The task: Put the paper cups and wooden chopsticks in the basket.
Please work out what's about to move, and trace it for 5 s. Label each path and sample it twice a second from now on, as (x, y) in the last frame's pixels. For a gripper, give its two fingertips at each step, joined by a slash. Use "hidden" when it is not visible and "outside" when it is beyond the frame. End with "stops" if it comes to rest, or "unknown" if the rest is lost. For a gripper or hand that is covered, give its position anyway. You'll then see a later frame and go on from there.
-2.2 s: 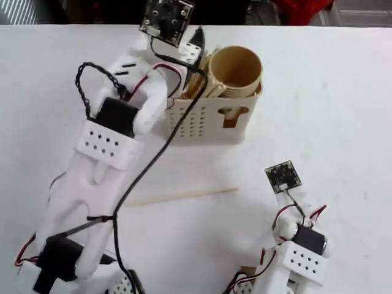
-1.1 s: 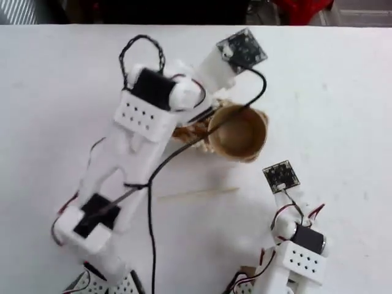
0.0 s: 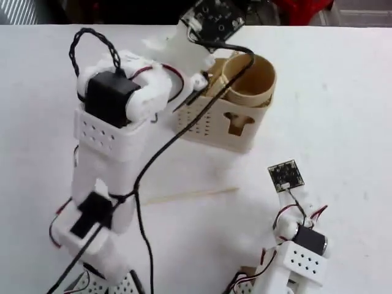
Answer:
wooden chopstick: (181, 197) (181, 197) (181, 197) (181, 197) (182, 195) (177, 190) (167, 170) (169, 120) (176, 83) (184, 45) (207, 42)
left gripper: (196, 70)/(209, 84) (192, 126)/(200, 143) (187, 183)/(190, 202) (187, 184)/(189, 203) (188, 189)/(190, 200) (185, 186)/(187, 191) (167, 168)/(170, 173) (158, 120)/(162, 124) (169, 77)/(174, 79) (180, 34)/(186, 34) (176, 25)/(189, 25)

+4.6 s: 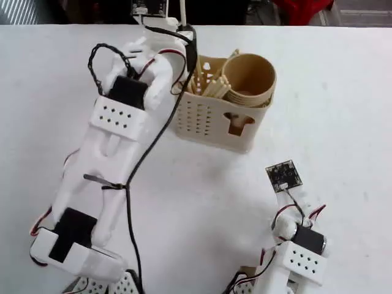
wooden chopstick: (185, 38) (212, 43) (220, 56) (217, 69) (202, 76) hidden (187, 80) (188, 79) (191, 78) stops
left gripper: (183, 26)/(189, 25) (174, 24)/(189, 25) (193, 23)/(211, 25) (219, 25)/(235, 29) (227, 46)/(241, 54) (222, 52)/(236, 61) (203, 49)/(216, 56) (188, 46)/(201, 53) (145, 28)/(161, 31) (100, 65)/(116, 68) (92, 120)/(104, 123)

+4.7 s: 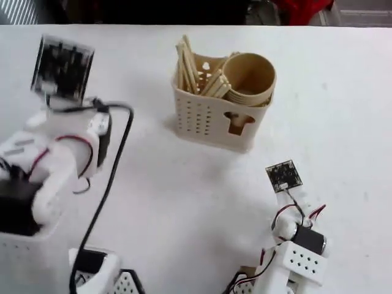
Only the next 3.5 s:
left gripper: (89, 98)/(103, 101) (93, 135)/(105, 137) (98, 171)/(107, 173) (100, 194)/(108, 194) stops
right gripper: (282, 211)/(290, 208) (273, 206)/(281, 204) (263, 201)/(271, 199) (257, 198)/(265, 196) stops

